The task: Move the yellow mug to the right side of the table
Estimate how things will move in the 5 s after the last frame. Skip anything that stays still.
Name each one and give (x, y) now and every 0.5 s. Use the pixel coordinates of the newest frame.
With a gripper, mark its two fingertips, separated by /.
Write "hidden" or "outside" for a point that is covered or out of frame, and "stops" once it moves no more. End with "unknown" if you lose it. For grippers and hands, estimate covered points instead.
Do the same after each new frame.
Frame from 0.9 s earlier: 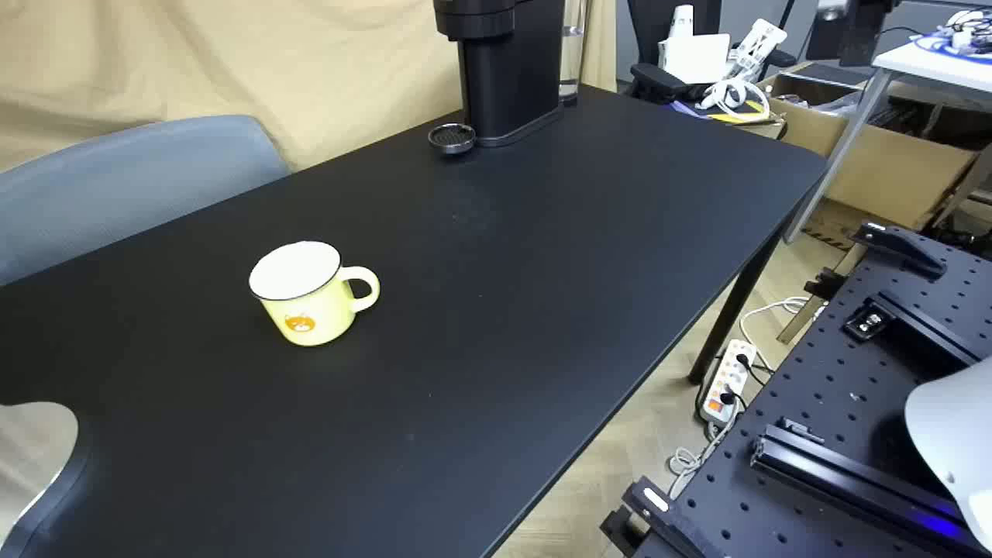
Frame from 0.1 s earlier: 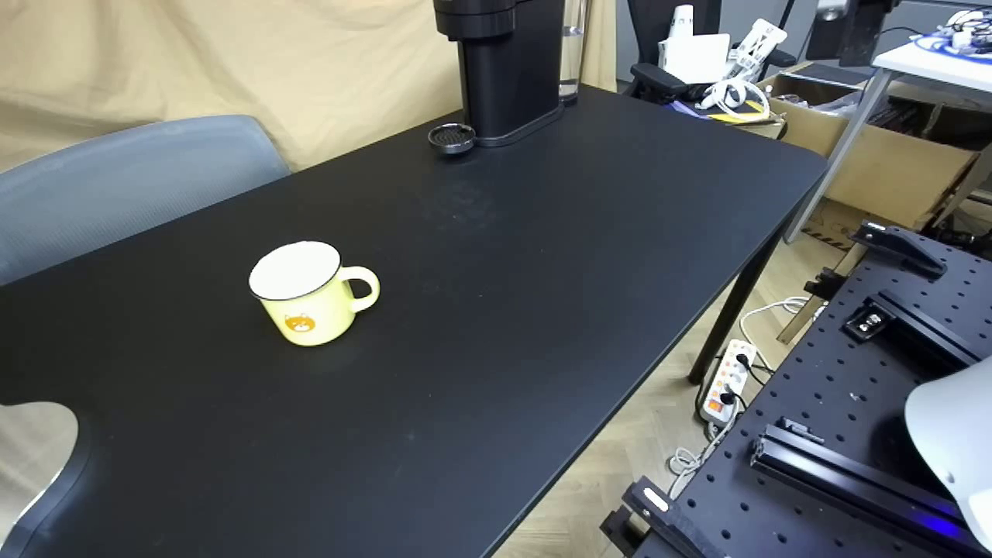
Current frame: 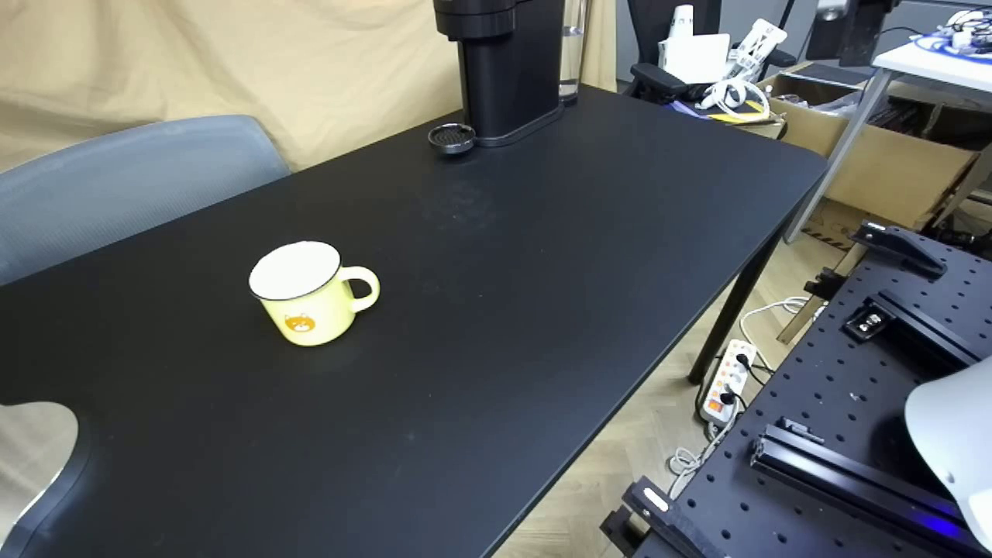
yellow mug: (308, 293) (308, 293) (308, 293) (308, 293) (308, 293) (308, 293) (308, 293) (308, 293) (307, 291) (300, 290) (302, 268)
gripper: (852, 63)/(824, 58) (751, 75)/(717, 85) (572, 168)/(534, 196) (516, 198)/(474, 229) (465, 172)/(423, 210) (370, 159)/(326, 202) (307, 202)/(253, 250) (332, 215)/(287, 260) (329, 246)/(303, 272) (316, 260)/(311, 265) (321, 244)/(316, 249)

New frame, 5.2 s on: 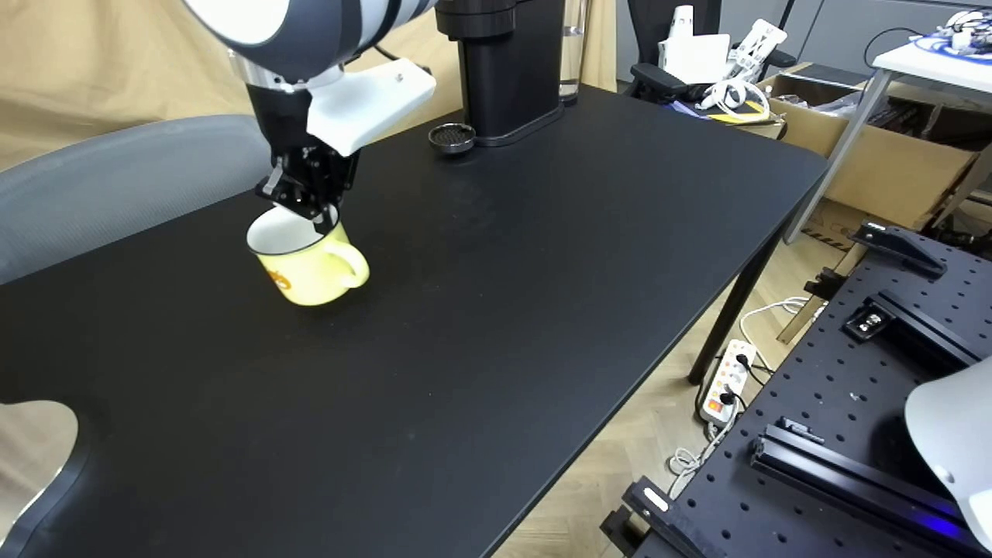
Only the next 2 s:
yellow mug: (305, 254) (413, 211) (493, 209) (515, 215) (518, 222)
gripper: (331, 223)/(326, 228) (431, 186)/(426, 189) (518, 191)/(513, 193) (538, 198)/(533, 200) (543, 207)/(538, 209)

